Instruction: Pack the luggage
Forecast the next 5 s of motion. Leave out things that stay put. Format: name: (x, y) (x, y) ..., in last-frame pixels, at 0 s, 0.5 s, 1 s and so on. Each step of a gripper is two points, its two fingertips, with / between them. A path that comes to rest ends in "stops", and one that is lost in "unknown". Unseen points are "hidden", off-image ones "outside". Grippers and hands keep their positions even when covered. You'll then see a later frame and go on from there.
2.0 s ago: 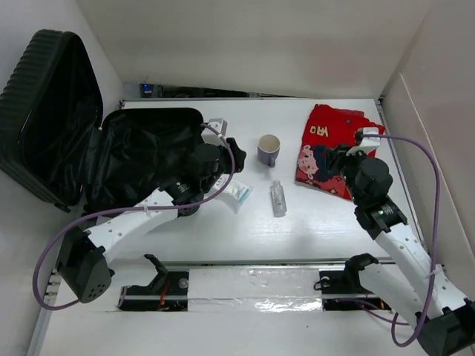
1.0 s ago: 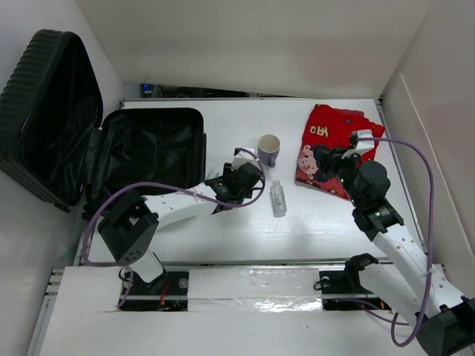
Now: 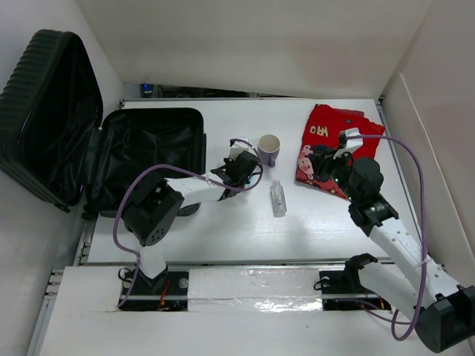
white and blue packet: (237, 177) (193, 157) (162, 175) (153, 191) (153, 191) (153, 191) (153, 191) (153, 191) (153, 191) (153, 191) hidden
small clear bottle: (278, 199) (278, 199) (278, 199) (278, 199) hidden (241, 201) hidden hidden hidden hidden (151, 168)
robot's left gripper: (237, 174)/(240, 174) (215, 148)/(217, 147) (174, 151)/(194, 139) (267, 192)/(285, 196) (281, 194)/(294, 198) (258, 194)/(279, 199) (209, 208)/(230, 206) (228, 195)/(239, 195) (170, 147)/(179, 140) (161, 151)/(176, 138) (244, 142)/(257, 141)
robot's right gripper: (309, 153)/(313, 152) (309, 153)/(314, 151) (311, 153)/(312, 152) (323, 148)/(330, 147) (322, 149)/(329, 148) (321, 149)/(329, 148) (315, 151)/(324, 149) (315, 151)/(324, 149) (315, 151)/(324, 149) (315, 151)/(324, 149) (318, 150)/(319, 150)

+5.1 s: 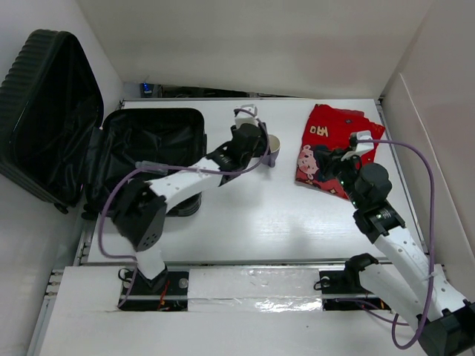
purple mug: (269, 150) (269, 150) (269, 148) (267, 147) (249, 140) (174, 125) (175, 135) (177, 159) (170, 162) stops
robot's left gripper: (252, 142)/(266, 141) (257, 143)/(268, 143) (251, 134)/(265, 134) (254, 141)/(262, 141) (242, 139)/(244, 139) (158, 128)/(160, 126) (157, 142)/(162, 138) (155, 167)/(169, 153) (244, 141)/(246, 141) (297, 161)/(311, 164) (286, 178)/(288, 178)
robot's right gripper: (317, 150)/(320, 150) (316, 151)/(320, 150) (315, 151)/(319, 150) (314, 152)/(318, 151) (313, 152)/(317, 151) (312, 152)/(316, 151) (312, 153)/(316, 152) (313, 152)/(320, 151) (329, 152)/(329, 152) (348, 138)/(363, 139) (336, 147)/(351, 148)

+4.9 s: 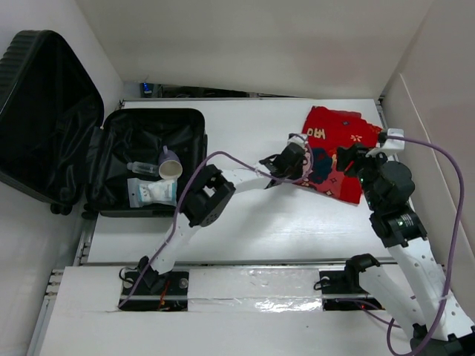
folded red cartoon garment: (335, 153) (311, 167) (301, 172) (298, 172) (256, 161) (184, 145) (168, 156) (157, 162) stops
robot's left gripper: (298, 172)/(301, 173) (252, 188)/(272, 190) (263, 161)/(279, 161) (277, 161)/(279, 162) (232, 114)/(235, 114) (143, 143)/(146, 141) (112, 162)/(114, 160) (118, 150)/(136, 138) (70, 168)/(75, 161) (52, 220)/(62, 199) (34, 189)/(37, 182)
robot's right gripper: (339, 146)/(353, 146) (320, 155)/(337, 154) (317, 157)/(334, 154) (314, 158)/(331, 155) (315, 161)/(331, 158) (318, 163)/(334, 159) (317, 163)/(334, 159) (316, 164)/(316, 164) (310, 166)/(311, 166) (303, 171)/(308, 169) (297, 174)/(302, 171)

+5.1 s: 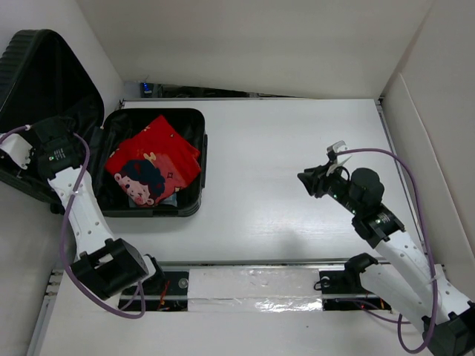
black hard-shell suitcase: (97, 131) (117, 137) (134, 139) (143, 152) (143, 152) (144, 152) (149, 149) (150, 148) (150, 148) (163, 141) (215, 114)
robot's left gripper: (35, 188)/(37, 185) (95, 161)/(97, 159) (154, 167)/(176, 168) (194, 153)/(205, 160) (87, 126)/(101, 113) (67, 151)/(78, 141) (101, 139)/(110, 129) (149, 131)/(164, 120) (70, 158)/(81, 145) (80, 172)/(91, 164) (158, 178)/(171, 172)
robot's right gripper: (297, 174)/(303, 170) (292, 175)/(297, 172) (272, 176)/(283, 170) (278, 167)/(278, 167) (280, 173)/(280, 173) (281, 179)/(281, 179) (289, 175)/(292, 174) (295, 172)/(300, 170) (292, 179)/(298, 176) (291, 179)/(297, 176) (294, 178)/(300, 175)

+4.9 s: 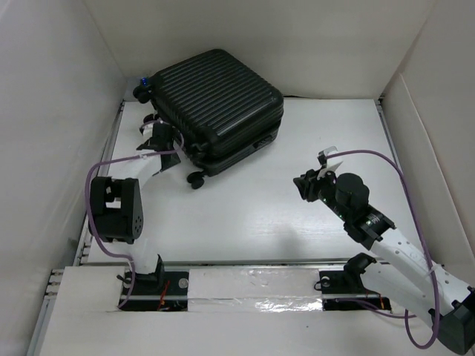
black hard-shell suitcase: (214, 113) (220, 119) (221, 119) (222, 119) (224, 120) (231, 133) (238, 146) (248, 153) (255, 149) (256, 148) (263, 150)
robot's left gripper: (157, 169)/(170, 163) (165, 159)/(184, 148) (194, 171)/(218, 169) (201, 160)/(224, 163) (207, 158)/(230, 160) (223, 156)/(234, 158) (251, 176)/(262, 180) (288, 198)/(303, 205) (203, 120)/(227, 112) (158, 150)/(175, 135) (183, 152)/(199, 138)
robot's right gripper: (294, 178)/(300, 175) (287, 181)/(297, 176) (279, 183)/(296, 176) (278, 183)/(295, 175) (278, 183)/(297, 174) (278, 183)/(296, 174) (298, 177)/(306, 175) (334, 168)/(336, 168) (325, 175)/(328, 175) (330, 165)/(336, 167) (326, 155)/(333, 157)

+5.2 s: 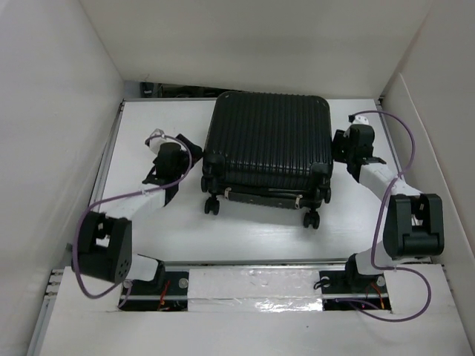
black hard-shell suitcase: (267, 151) (269, 159) (257, 169) (255, 171) (240, 163) (229, 158) stops
robot's left gripper: (185, 163)/(201, 149) (205, 206)/(226, 198) (217, 219)/(228, 217) (243, 230)/(247, 231) (254, 234)/(258, 236) (266, 229)/(279, 236) (267, 213)/(290, 221) (269, 218)/(292, 224) (268, 215)/(290, 220) (274, 211)/(292, 215) (282, 210)/(296, 217)
robot's right gripper: (327, 149)/(334, 151) (309, 117)/(320, 117) (284, 98)/(301, 93) (321, 173)/(321, 173) (305, 168)/(305, 168) (303, 167)/(303, 167) (286, 202)/(292, 196) (276, 206)/(280, 199) (273, 200)/(273, 199) (269, 212)/(269, 212) (270, 216)/(270, 216)

